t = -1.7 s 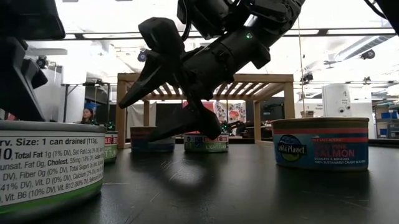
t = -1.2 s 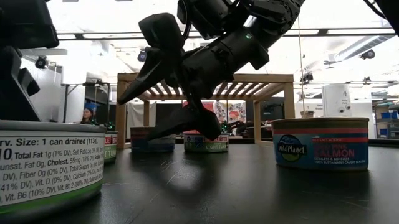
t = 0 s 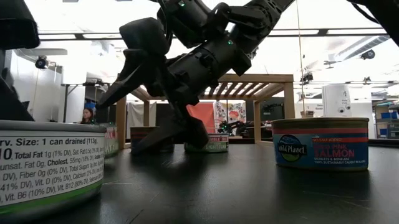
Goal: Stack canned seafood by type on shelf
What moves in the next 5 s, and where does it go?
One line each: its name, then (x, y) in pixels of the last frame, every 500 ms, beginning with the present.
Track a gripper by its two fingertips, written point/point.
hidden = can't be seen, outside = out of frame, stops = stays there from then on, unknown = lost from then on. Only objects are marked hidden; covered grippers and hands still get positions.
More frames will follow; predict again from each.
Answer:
green Bumble Bee tuna can: (84, 142) (85, 131) (85, 122) (82, 121) (82, 123) (84, 123) (86, 120) (139, 55) (188, 14) (213, 30) (229, 55)
left gripper: (50, 139)/(46, 141) (48, 141)/(45, 143) (47, 142)/(44, 144) (51, 140)/(47, 141) (57, 137)/(53, 139) (56, 134)/(52, 136) (51, 131)/(47, 133) (59, 81)/(56, 83) (76, 46)/(73, 49) outside outside
right gripper: (98, 106)/(132, 153) (93, 98)/(127, 148) (89, 92)/(123, 144) (86, 91)/(117, 136) (85, 103)/(114, 135) (89, 108)/(116, 132) (94, 104)/(118, 123) (147, 43)/(163, 56) (193, 5)/(203, 14) (217, 20)/(225, 30) (225, 47)/(233, 56)

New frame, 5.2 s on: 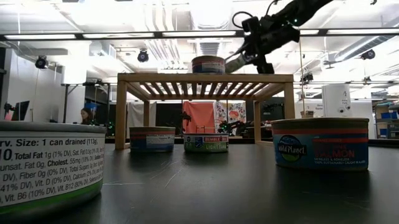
green Bumble Bee tuna can: (235, 65) (237, 69) (240, 74) stops
right gripper: (228, 58)/(236, 67) (231, 63)/(241, 71) (234, 67)/(246, 75) (241, 70)/(252, 76) (248, 69)/(257, 74) (256, 70)/(262, 73) (261, 63)/(265, 65) (262, 50)/(266, 51) (262, 32)/(265, 33) (258, 18)/(261, 20) (249, 33)/(252, 36)

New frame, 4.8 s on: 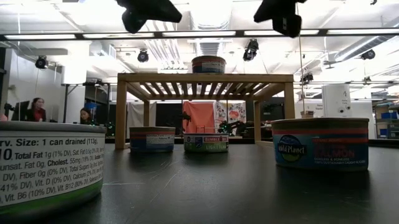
left gripper: (181, 17)/(179, 21) (177, 25)/(174, 30) (173, 29)/(170, 34) (170, 26)/(166, 31) (166, 30)/(163, 35) (164, 33)/(161, 38) (163, 41)/(160, 47) (167, 42)/(164, 47) (174, 44)/(171, 50) (191, 69)/(187, 75) (193, 93)/(190, 99)
right gripper: (254, 19)/(257, 21) (241, 55)/(245, 58) (223, 92)/(227, 95) (206, 118)/(209, 120) (208, 127)/(213, 129) (214, 118)/(219, 121) (240, 86)/(244, 89) (257, 88)/(261, 91) (246, 117)/(250, 120) (229, 129)/(234, 132) (229, 121)/(233, 125)

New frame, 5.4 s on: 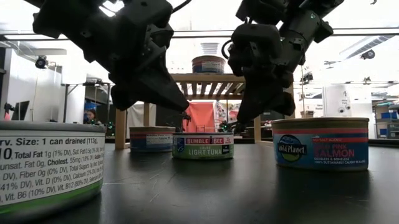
green Bumble Bee tuna can: (203, 146) (203, 146) (203, 146) (203, 146) (201, 146) (198, 146) (193, 146) (186, 146) stops
left gripper: (188, 105)/(185, 110) (189, 108)/(185, 113) (190, 116)/(186, 122) (191, 123)/(187, 129) (191, 127)/(186, 133) (188, 127)/(184, 133) (183, 127)/(178, 133) (175, 127)/(171, 133) (171, 126)/(166, 132) stops
right gripper: (237, 119)/(241, 123) (229, 124)/(235, 128) (232, 125)/(238, 128) (233, 125)/(240, 129) (229, 120)/(239, 130) (217, 111)/(234, 132) (210, 113)/(230, 138) (207, 112)/(228, 139) (205, 111)/(227, 139) stops

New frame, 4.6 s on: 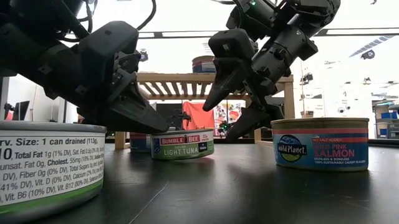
left gripper: (168, 126)/(164, 132) (172, 127)/(168, 132) (176, 127)/(172, 132) (176, 127)/(172, 133) (175, 127)/(171, 133) (173, 127)/(170, 133) (173, 127)/(169, 133) (167, 126)/(163, 132) (168, 109)/(165, 115) (165, 98)/(161, 105) (152, 111)/(149, 115)
right gripper: (204, 110)/(226, 139) (204, 110)/(226, 139) (204, 110)/(226, 139) (204, 113)/(227, 142) (203, 120)/(228, 150) (198, 117)/(222, 149) (196, 112)/(219, 147) (196, 113)/(219, 147) stops

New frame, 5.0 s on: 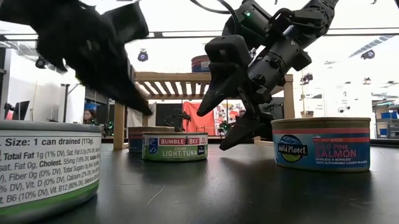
green Bumble Bee tuna can: (175, 146) (174, 146) (164, 131) (155, 127) (172, 145) (173, 145) (169, 145) (166, 146) (165, 146) (151, 132) (156, 126)
left gripper: (152, 111)/(149, 115) (151, 123)/(147, 128) (142, 133)/(138, 139) (141, 134)/(137, 140) (145, 130)/(142, 136) (161, 127)/(157, 133) (160, 127)/(157, 132) (163, 118)/(159, 124) (152, 124)/(149, 130) (139, 135)/(135, 141) (136, 138)/(132, 144)
right gripper: (199, 114)/(221, 149) (199, 113)/(222, 148) (198, 112)/(221, 148) (190, 101)/(208, 139) (179, 97)/(193, 124) (187, 105)/(198, 130) (189, 107)/(205, 137) (190, 107)/(207, 139) (190, 107)/(206, 139) (187, 99)/(203, 135) (178, 83)/(194, 126)

